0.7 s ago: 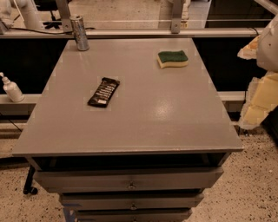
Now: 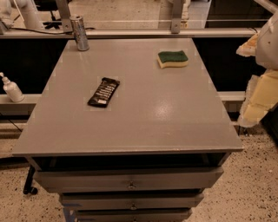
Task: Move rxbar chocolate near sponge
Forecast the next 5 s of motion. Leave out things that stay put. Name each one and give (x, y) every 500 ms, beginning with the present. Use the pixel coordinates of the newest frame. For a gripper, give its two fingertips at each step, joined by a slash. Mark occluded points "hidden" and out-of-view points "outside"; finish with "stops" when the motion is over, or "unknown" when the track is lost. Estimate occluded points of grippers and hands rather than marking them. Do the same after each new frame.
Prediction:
robot gripper with yellow fingers: (244, 125)/(238, 52) (214, 119)/(199, 52) (184, 113)/(161, 51) (163, 108)/(135, 52) (157, 103)/(131, 46) (146, 96)/(124, 41) (128, 92)/(110, 43) (115, 91)/(101, 47) (110, 93)/(100, 53) (112, 98)/(104, 61) (110, 97)/(105, 71)

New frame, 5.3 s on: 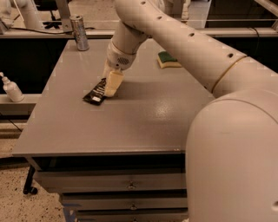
black rxbar chocolate bar: (101, 91) (105, 90) (109, 88) (120, 83) (145, 72) (152, 69) (172, 61) (186, 61) (191, 67) (190, 68) (188, 67)
robot gripper with yellow fingers: (108, 95)/(105, 78) (115, 91)/(112, 77) (122, 88)/(119, 76) (134, 82)/(133, 71) (160, 73)/(158, 61) (166, 70)/(165, 58) (186, 62)/(185, 52) (199, 62)/(197, 53) (203, 67)/(202, 58) (203, 68)/(201, 59) (200, 68)/(199, 59)

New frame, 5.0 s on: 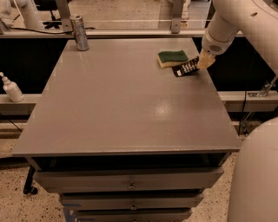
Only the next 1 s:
robot gripper with yellow fingers: (200, 68)/(199, 59) (199, 75)/(200, 55) (201, 80)/(205, 47)

